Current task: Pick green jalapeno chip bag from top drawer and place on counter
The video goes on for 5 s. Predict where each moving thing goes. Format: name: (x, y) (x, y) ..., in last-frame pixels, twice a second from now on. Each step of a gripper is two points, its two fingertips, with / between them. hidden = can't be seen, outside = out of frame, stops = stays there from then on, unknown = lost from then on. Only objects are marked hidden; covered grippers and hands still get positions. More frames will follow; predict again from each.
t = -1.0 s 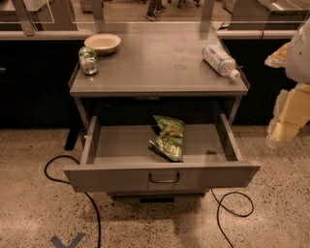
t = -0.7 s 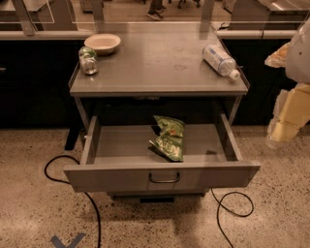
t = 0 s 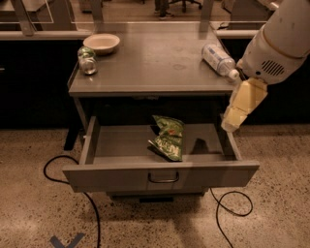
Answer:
robot gripper: (227, 128)/(238, 65) (214, 133)/(227, 73) (178, 144)/(198, 94) (174, 145)/(195, 95) (157, 152)/(180, 106) (138, 151)/(163, 108) (139, 153)/(164, 110) (138, 146)/(164, 107) (139, 139)/(165, 103) (136, 147)/(161, 112) (136, 155)/(161, 122)

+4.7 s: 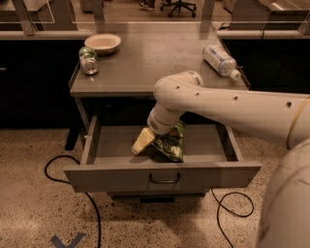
green jalapeno chip bag: (170, 139) (170, 139) (169, 142) (165, 145) (160, 143) (154, 132) (147, 110) (148, 95) (145, 98) (139, 79) (134, 46)
robot gripper: (135, 152)/(160, 118) (137, 157)/(162, 124) (139, 157)/(161, 131) (148, 151)/(158, 140) (148, 146)/(154, 139) (143, 134)/(148, 128) (133, 110)/(139, 103) (132, 92)/(139, 85) (130, 95)/(137, 88) (127, 72)/(133, 66) (121, 37)/(127, 32)

